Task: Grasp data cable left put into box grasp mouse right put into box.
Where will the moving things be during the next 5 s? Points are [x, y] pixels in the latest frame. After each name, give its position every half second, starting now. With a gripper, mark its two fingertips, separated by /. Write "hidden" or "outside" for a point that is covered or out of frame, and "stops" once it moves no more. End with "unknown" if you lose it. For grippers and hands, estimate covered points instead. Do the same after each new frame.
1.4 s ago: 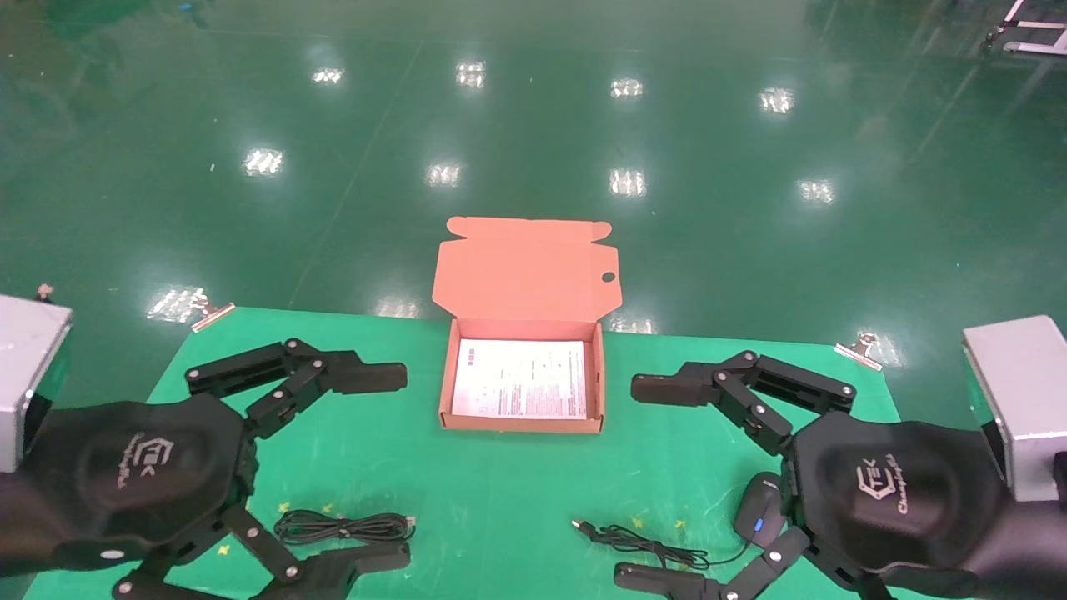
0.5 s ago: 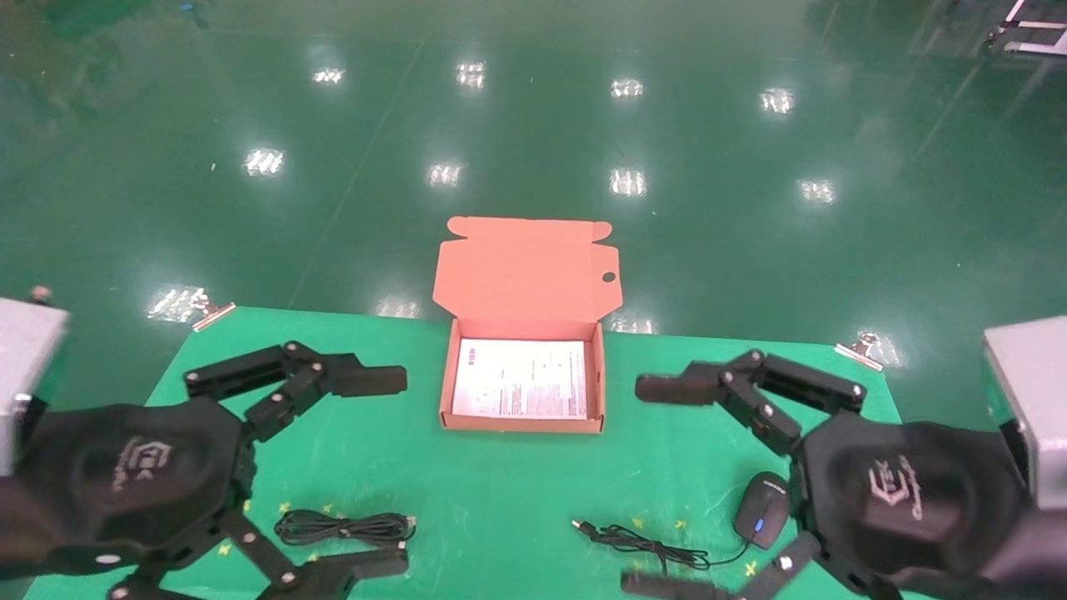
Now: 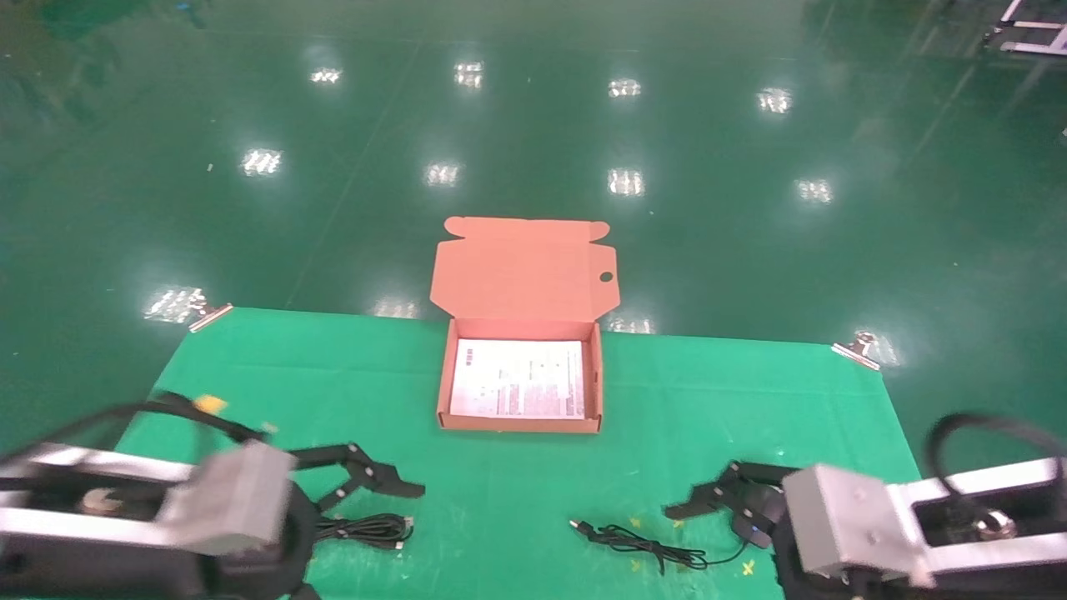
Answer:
black coiled data cable: [343, 528] [343, 528] [343, 528] [343, 528] [343, 528] [343, 528] [343, 528] [344, 529] [342, 527] [307, 485] [327, 293]
black wired mouse: [762, 510] hidden hidden hidden hidden hidden hidden hidden hidden [769, 497] [680, 283]
robot's left gripper: outside/[417, 502] outside/[381, 530] [337, 585]/[348, 511] [340, 562]/[338, 499] [339, 565]/[336, 503] [334, 570]/[330, 509] [336, 567]/[332, 512] [338, 556]/[336, 525] [338, 544]/[337, 532] [305, 493]/[305, 483] [318, 319]/[318, 309]
robot's right gripper: outside/[667, 534] outside/[739, 577] [762, 596]/[734, 517] [705, 562]/[690, 492] [673, 577]/[663, 509] [666, 582]/[657, 515] [664, 576]/[657, 519] [660, 562]/[656, 533] [658, 552]/[657, 543] [697, 477]/[696, 472] [669, 249]/[669, 245]

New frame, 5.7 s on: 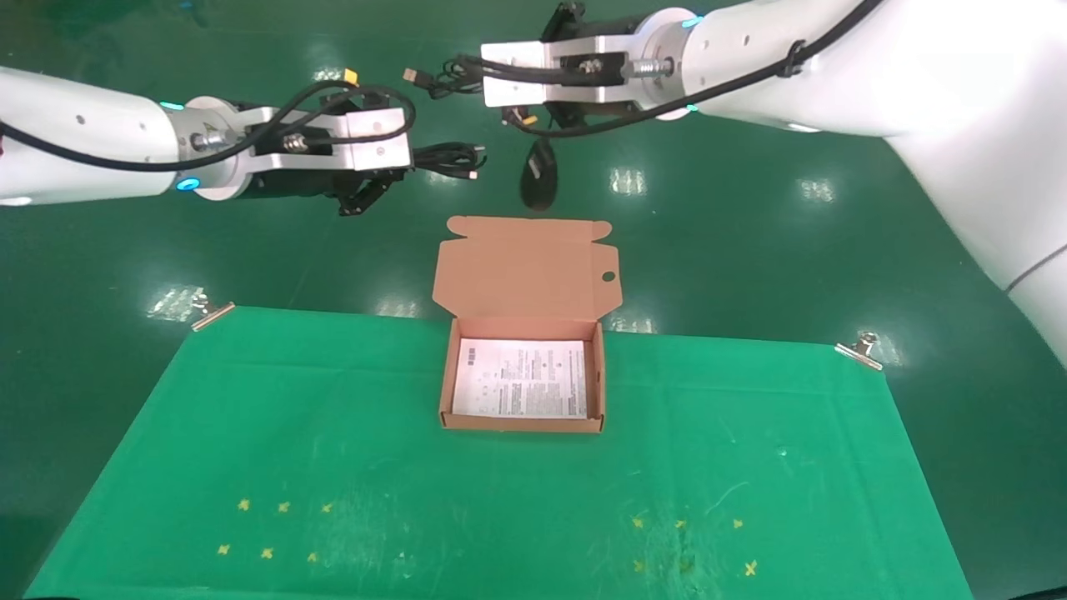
black coiled data cable: [413, 163] [362, 209] [302, 229] [303, 227] [304, 227] [306, 227] [311, 228] [351, 248] [441, 298] [510, 338] [535, 354]
black wired mouse: [539, 177] [559, 254] [536, 311] [515, 371] [499, 384] [496, 393] stops
robot's left gripper: [389, 185]/[388, 174] [337, 224]/[336, 214] [287, 241]/[286, 231] [286, 241]/[285, 232] [286, 241]/[285, 232] [286, 241]/[285, 232] [287, 241]/[285, 232] [337, 262]/[336, 253] [439, 308]/[439, 300] [492, 343]/[492, 335] [514, 356]/[515, 348]
robot's right gripper: [522, 92]/[521, 87] [518, 177]/[518, 172] [503, 257]/[503, 253] [478, 307]/[478, 303] [523, 335]/[524, 332] [537, 381]/[538, 378] [541, 387]/[543, 381] [558, 334]/[568, 310] [623, 326]/[642, 274] [675, 354]/[696, 288] [732, 374]/[752, 304]

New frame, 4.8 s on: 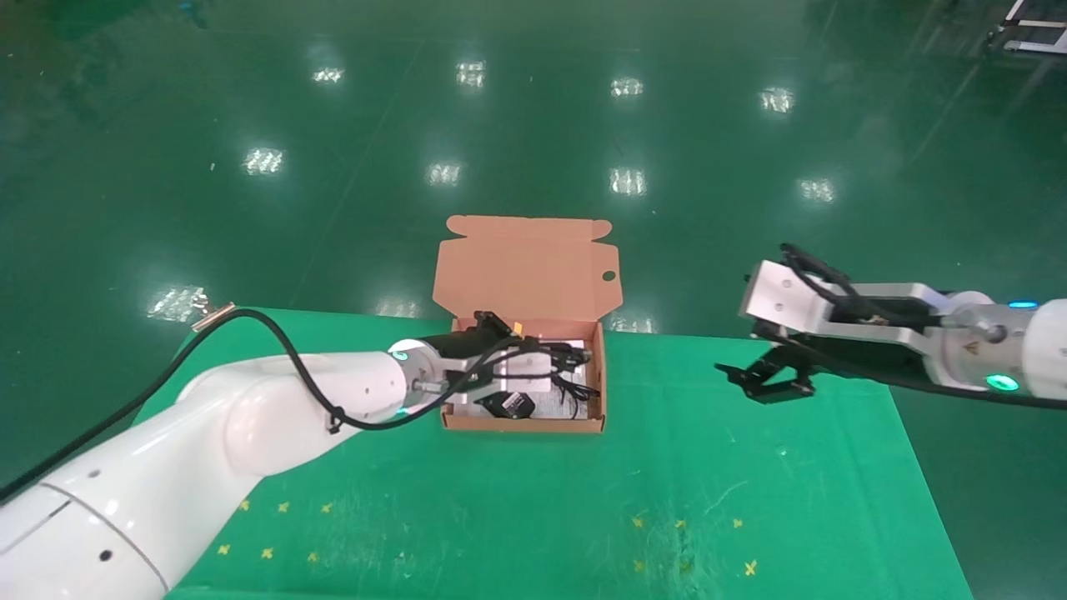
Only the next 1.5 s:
robot's left gripper: [509, 354]/[509, 346] [517, 355]/[517, 346] [512, 336]/[512, 319] [483, 243]/[475, 203]
robot's right gripper: [711, 364]/[733, 295] [745, 383]/[765, 313] [742, 377]/[762, 307] [748, 310]/[766, 234]

